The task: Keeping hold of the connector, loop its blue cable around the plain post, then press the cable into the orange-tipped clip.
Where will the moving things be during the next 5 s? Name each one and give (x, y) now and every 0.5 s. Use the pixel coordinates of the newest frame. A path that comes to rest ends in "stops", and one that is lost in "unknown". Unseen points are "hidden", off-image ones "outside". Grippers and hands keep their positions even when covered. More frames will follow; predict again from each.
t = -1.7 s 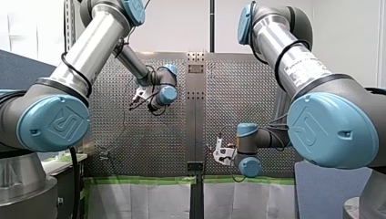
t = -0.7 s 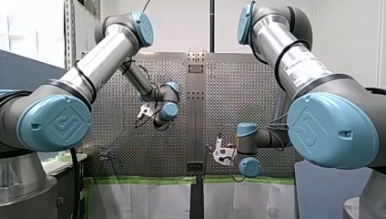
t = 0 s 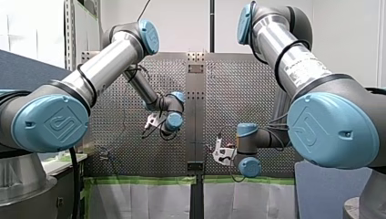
robot's left gripper: (168, 132) (175, 138) (184, 144) (192, 145) (197, 147) (197, 151) (199, 151) (201, 152) (204, 151) (206, 152) (208, 153)
robot's right gripper: (231, 150) (231, 150) (231, 150) (231, 150) (232, 150) (233, 150) (236, 152) stops

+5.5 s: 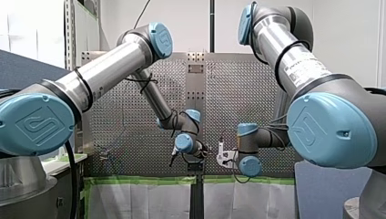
blue cable with connector: (160, 137) (160, 137) (160, 138) (161, 139) (161, 139) (161, 138) (163, 137) (164, 135) (166, 134) (167, 132) (168, 131)
robot's left gripper: (205, 153) (199, 154) (197, 152) (197, 160) (193, 160) (195, 153) (194, 152) (194, 146) (193, 148) (190, 146) (189, 146)
robot's right gripper: (237, 154) (238, 154) (239, 158) (241, 161) (241, 159) (242, 162) (244, 155) (243, 151) (248, 146) (253, 142) (257, 140)

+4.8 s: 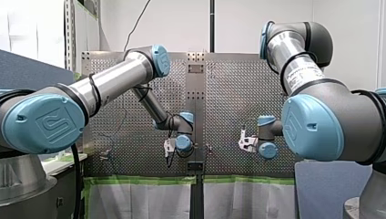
robot's left gripper: (189, 146) (189, 146) (189, 146) (190, 149) (188, 147) (189, 151) (197, 146) (202, 147) (202, 152) (206, 152) (207, 152)
robot's right gripper: (255, 141) (257, 140) (256, 140) (256, 147) (255, 148) stops

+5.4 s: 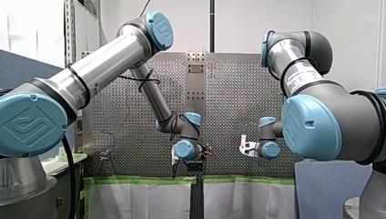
robot's left gripper: (203, 153) (202, 154) (203, 156) (194, 148) (188, 144) (183, 137) (178, 130) (172, 122) (172, 117) stops
robot's right gripper: (254, 150) (254, 150) (255, 150) (254, 150) (252, 151) (252, 150) (251, 139) (251, 129) stops

